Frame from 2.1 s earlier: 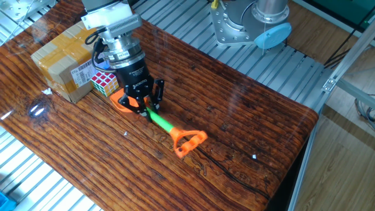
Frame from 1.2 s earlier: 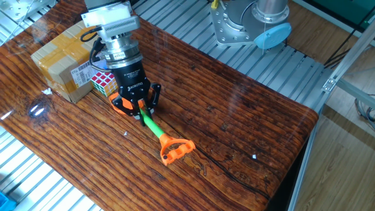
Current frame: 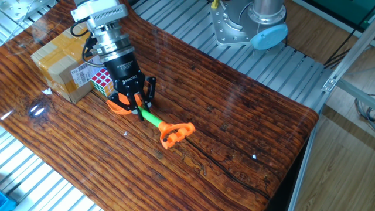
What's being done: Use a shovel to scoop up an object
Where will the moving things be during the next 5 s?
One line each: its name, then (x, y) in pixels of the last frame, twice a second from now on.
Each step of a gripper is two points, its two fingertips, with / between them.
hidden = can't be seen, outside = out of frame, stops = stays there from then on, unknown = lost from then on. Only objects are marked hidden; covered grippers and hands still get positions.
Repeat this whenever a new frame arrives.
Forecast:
orange and green toy shovel: (151, 118) (150, 115) (150, 113) (150, 110) (146, 104) (143, 101) (141, 107) (139, 111) (142, 115) (139, 115) (123, 118)
gripper: (151, 116)/(145, 119) (151, 113)/(145, 117) (152, 112)/(146, 115) (151, 108)/(146, 112) (149, 104)/(143, 108) (143, 99)/(138, 103) (139, 102)/(134, 105) (143, 109)/(137, 113) (146, 114)/(140, 117) (142, 115)/(136, 118) (124, 117)/(118, 118)

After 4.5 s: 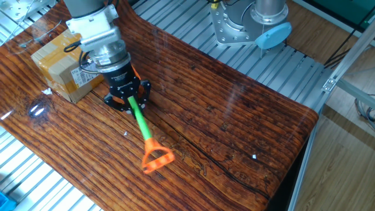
orange and green toy shovel: (139, 115) (123, 118) (107, 122) (101, 122) (94, 118) (94, 113) (96, 110) (100, 108) (102, 108) (105, 109) (107, 110)
Rubik's cube: hidden hidden (118, 73) (121, 77) (123, 79) (126, 77) (129, 76) (132, 76) (135, 76) (137, 78) (140, 79)
gripper: (142, 115)/(136, 118) (124, 117)/(118, 118) (114, 121)/(108, 120) (109, 123)/(104, 121) (100, 121)/(96, 118) (101, 116)/(97, 112) (103, 114)/(100, 110) (106, 112)/(102, 108) (110, 112)/(106, 108) (113, 114)/(109, 111) (114, 115)/(111, 112)

